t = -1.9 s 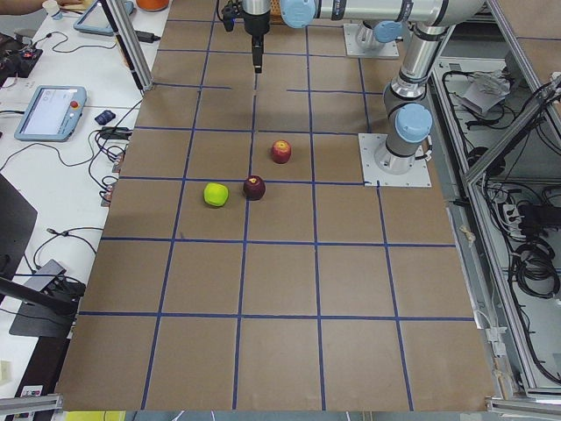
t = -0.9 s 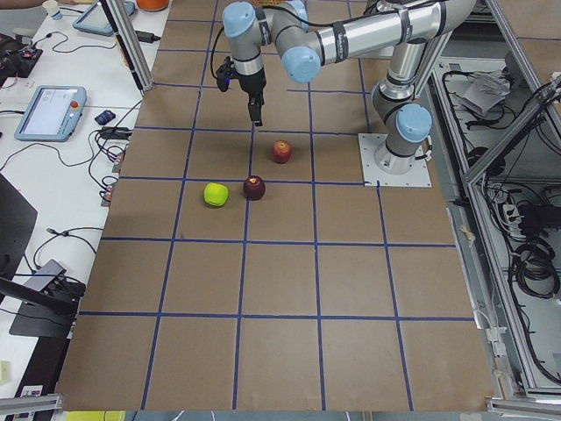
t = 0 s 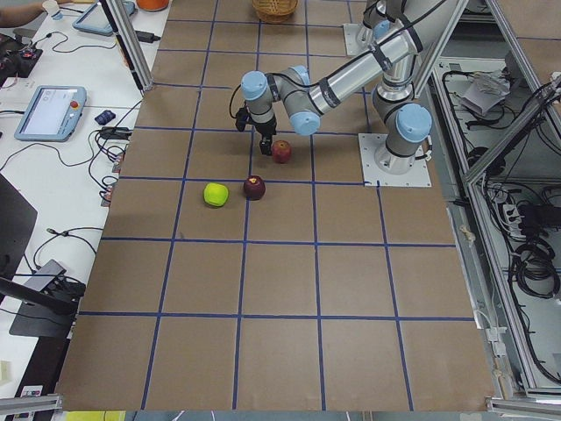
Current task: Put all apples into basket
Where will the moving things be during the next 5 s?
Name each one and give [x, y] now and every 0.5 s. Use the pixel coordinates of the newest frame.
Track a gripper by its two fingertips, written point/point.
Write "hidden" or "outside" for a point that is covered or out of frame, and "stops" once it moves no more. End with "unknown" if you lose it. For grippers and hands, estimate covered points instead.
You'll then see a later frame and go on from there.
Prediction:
red apple: [280, 152] [281, 152] [277, 140] [268, 116] [260, 93] [256, 86] [255, 86] [254, 86] [253, 85] [253, 84] [255, 44]
dark red apple: [254, 188] [254, 188] [254, 188] [254, 188] [254, 188] [254, 188] [254, 188] [254, 188] [256, 188] [257, 188] [250, 147]
robot's left gripper: [270, 154]/[274, 135] [276, 160]/[280, 142] [274, 158]/[277, 143] [255, 113]/[258, 99] [255, 91]/[256, 77] [244, 91]/[245, 74] [230, 128]/[234, 111] [234, 185]/[240, 165] [239, 197]/[243, 176] [249, 198]/[252, 179] [238, 166]/[240, 150]
robot's right gripper: outside outside outside outside outside outside [257, 31]/[258, 18] [257, 75]/[259, 61] [256, 90]/[258, 76] [254, 90]/[256, 78] [247, 48]/[249, 38]

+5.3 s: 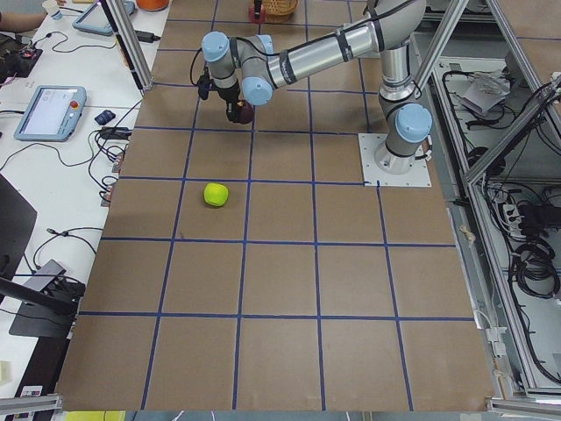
red apple: [257, 12] hidden hidden hidden hidden [269, 1] [269, 1] [269, 1] hidden hidden hidden
dark red apple: [243, 112] [249, 84] [251, 82] [251, 82] [251, 82] [251, 82] [251, 82] [251, 82] hidden hidden hidden
green apple: [216, 194] [216, 194] [216, 194] [216, 194] [216, 194] [216, 194] [216, 194] [219, 184] [224, 156] [229, 129] [239, 108]
robot's left gripper: [237, 123]/[238, 109] [244, 88]/[243, 76] [248, 89]/[245, 73] [228, 97]/[229, 80] [211, 140]/[216, 119] [202, 183]/[211, 161] [203, 199]/[213, 177] [209, 202]/[216, 180] [209, 182]/[213, 164] [228, 138]/[229, 121] [241, 115]/[239, 99]
robot's right gripper: [257, 20]/[258, 11] outside outside outside outside [262, 7]/outside [255, 42]/[258, 32] [248, 74]/[251, 62] [250, 85]/[253, 72] [250, 88]/[252, 76] [245, 67]/[246, 57]

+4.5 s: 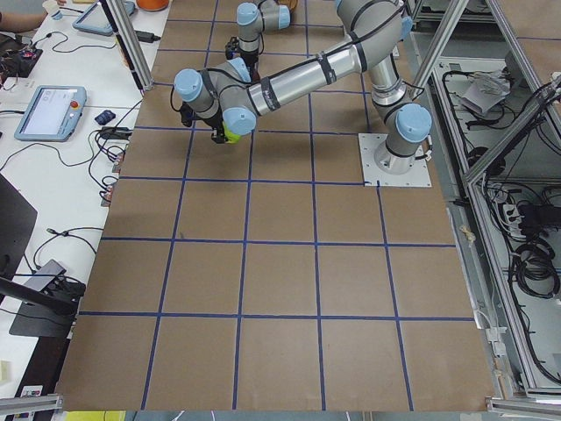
green apple: [229, 131] [238, 110] [247, 89] [252, 80] [252, 84] stops
robot's left gripper: [226, 140]/[227, 123] [240, 116]/[239, 101] [248, 87]/[246, 74] [250, 87]/[249, 74] [236, 77]/[235, 60] [249, 63]/[250, 46] [255, 65]/[254, 47] stops
robot's right gripper: [251, 89]/[253, 76] [245, 70]/[246, 60] [252, 27]/[250, 17] [269, 3]/outside [272, 0]/outside [271, 1]/outside outside [264, 9]/outside [250, 38]/[252, 27] [246, 73]/[247, 60] [248, 90]/[250, 76]

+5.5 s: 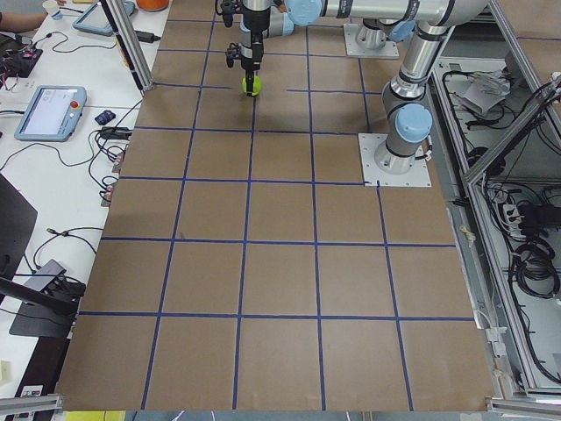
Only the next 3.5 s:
green apple: [252, 84] [258, 64] [267, 36] [276, 7] stops
robot's right gripper: [250, 95]/[250, 82] [246, 69]/[247, 59] [252, 22]/[252, 12] [268, 7]/outside [273, 5]/outside outside outside outside

